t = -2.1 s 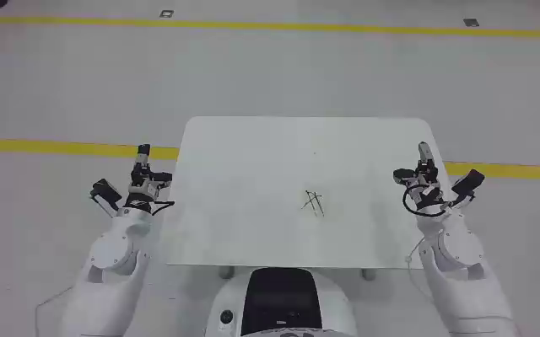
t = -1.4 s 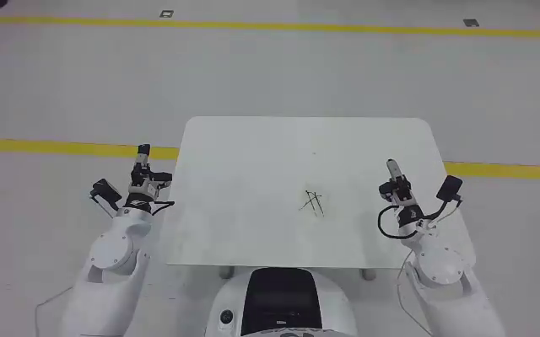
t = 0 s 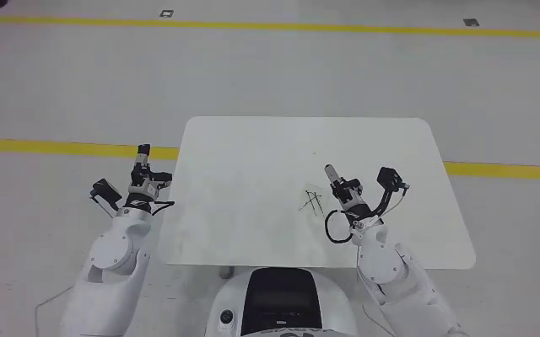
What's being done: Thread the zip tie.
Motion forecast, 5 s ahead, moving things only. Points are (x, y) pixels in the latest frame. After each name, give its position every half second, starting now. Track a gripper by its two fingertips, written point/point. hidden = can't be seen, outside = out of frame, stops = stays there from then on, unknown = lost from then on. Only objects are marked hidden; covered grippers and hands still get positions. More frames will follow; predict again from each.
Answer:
robot's right gripper: (326, 165)/(348, 183) (303, 171)/(346, 173) (298, 173)/(343, 168) (294, 180)/(340, 168) (293, 188)/(335, 167) (290, 195)/(331, 173) (292, 198)/(330, 176) (290, 203)/(329, 182) (290, 204)/(328, 184) (286, 199)/(326, 186) (286, 202)/(325, 188)

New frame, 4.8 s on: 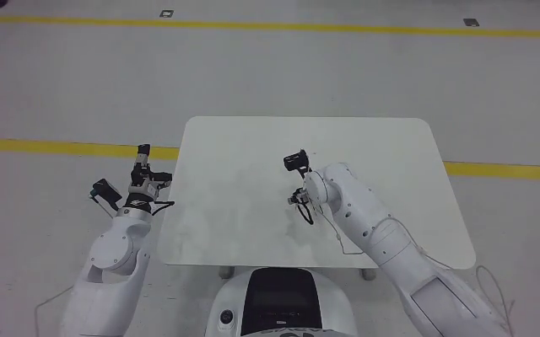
black zip tie: (311, 203) (311, 203) (311, 203) (311, 203) (311, 203) (311, 203) (311, 203) (311, 203) (309, 198) (305, 193) (300, 188)
robot's right gripper: (286, 202)/(325, 188) (288, 201)/(326, 187) (303, 198)/(317, 192) (303, 195)/(316, 191) (302, 199)/(316, 193) (303, 199)/(314, 195) (306, 199)/(311, 197) (308, 194)/(308, 193) (307, 193)/(307, 193) (303, 190)/(304, 190) (298, 188)/(298, 188)

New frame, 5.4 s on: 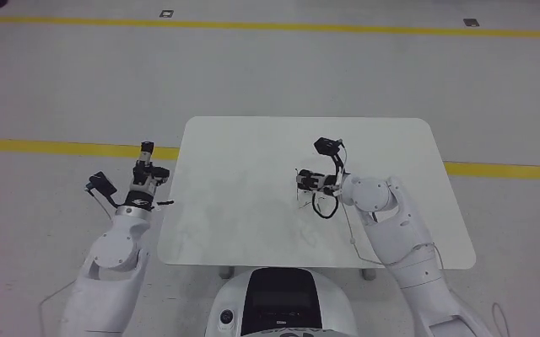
black zip tie: (297, 185) (293, 181) (291, 177) (289, 174) (286, 171) (286, 170) (287, 169) (289, 166) (289, 165) (289, 165) (284, 164)
robot's left gripper: (159, 170)/(147, 143) (165, 167)/(168, 149) (180, 159)/(204, 159) (194, 157)/(228, 168) (221, 170)/(255, 191) (221, 170)/(255, 192) (222, 170)/(255, 192) (247, 175)/(277, 202) (246, 173)/(276, 202) (248, 167)/(277, 198) (248, 162)/(279, 193)
robot's right gripper: (296, 178)/(296, 178) (294, 174)/(294, 174) (291, 167)/(291, 167) (290, 166)/(290, 166) (287, 164)/(287, 165) (287, 164)/(287, 165) (287, 164)/(287, 165) (290, 160)/(290, 160) (290, 159)/(291, 159) (290, 159)/(291, 159) (281, 160)/(282, 160)

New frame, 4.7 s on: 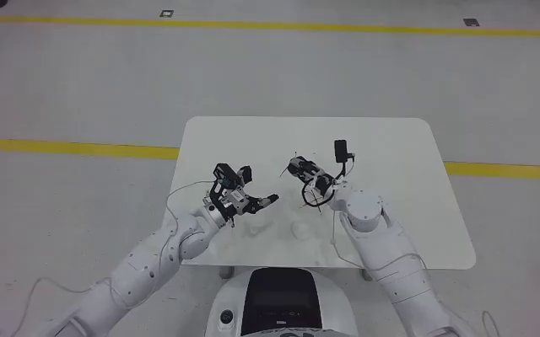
black zip tie: (289, 164) (280, 164) (279, 164) (279, 166) (279, 167) (278, 167) (277, 169) (275, 170) (274, 172) (273, 174) (265, 167)
robot's left gripper: (248, 168)/(277, 198) (248, 160)/(280, 190) (249, 162)/(281, 192) (263, 166)/(279, 182) (266, 168)/(279, 181) (268, 170)/(276, 178) (270, 171)/(275, 177) (270, 172)/(275, 177) (273, 175)/(273, 175) (270, 175)/(270, 175) (269, 178)/(269, 178)
robot's right gripper: (290, 159)/(290, 159) (281, 158)/(281, 158) (281, 158)/(281, 159) (281, 160)/(281, 160) (279, 161)/(279, 162) (278, 162)/(278, 162) (279, 162)/(279, 162) (277, 164)/(277, 164) (276, 165)/(276, 166) (281, 154)/(289, 170) (285, 152)/(295, 172)

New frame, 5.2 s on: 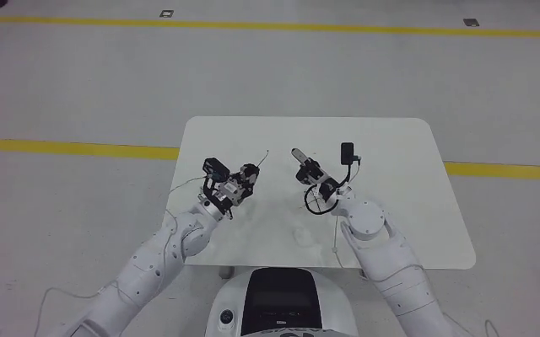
black zip tie: (260, 163) (246, 147) (252, 164) (256, 177) (256, 188) (256, 201) (254, 205) (256, 203) (258, 197) (261, 196) (263, 194)
robot's left gripper: (257, 167)/(258, 168) (244, 151)/(244, 151) (250, 167)/(250, 167) (253, 184)/(253, 184) (255, 191)/(256, 191) (247, 207)/(247, 207) (249, 207)/(249, 207) (251, 206)/(251, 205) (253, 203)/(253, 203) (254, 201)/(254, 200) (258, 202)/(258, 201)
robot's right gripper: (293, 149)/(301, 170) (305, 146)/(308, 169) (307, 146)/(310, 170) (306, 145)/(308, 169) (305, 145)/(308, 169) (305, 145)/(308, 169) (305, 145)/(308, 169) (293, 159)/(294, 182) (289, 164)/(286, 192) (290, 169)/(280, 201) (293, 168)/(280, 197)

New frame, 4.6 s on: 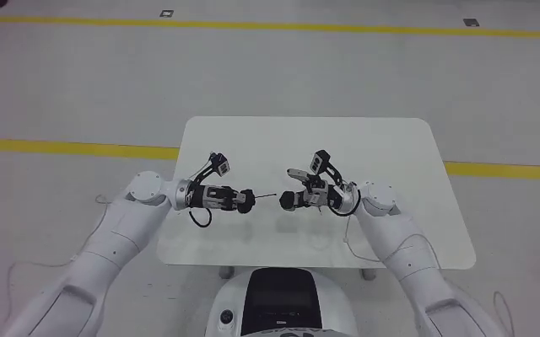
robot's right gripper: (290, 169)/(280, 201) (294, 169)/(280, 197) (292, 169)/(280, 194) (292, 170)/(279, 193) (292, 173)/(279, 198) (284, 180)/(278, 193) (280, 188)/(277, 195) (277, 195)/(276, 199) stops

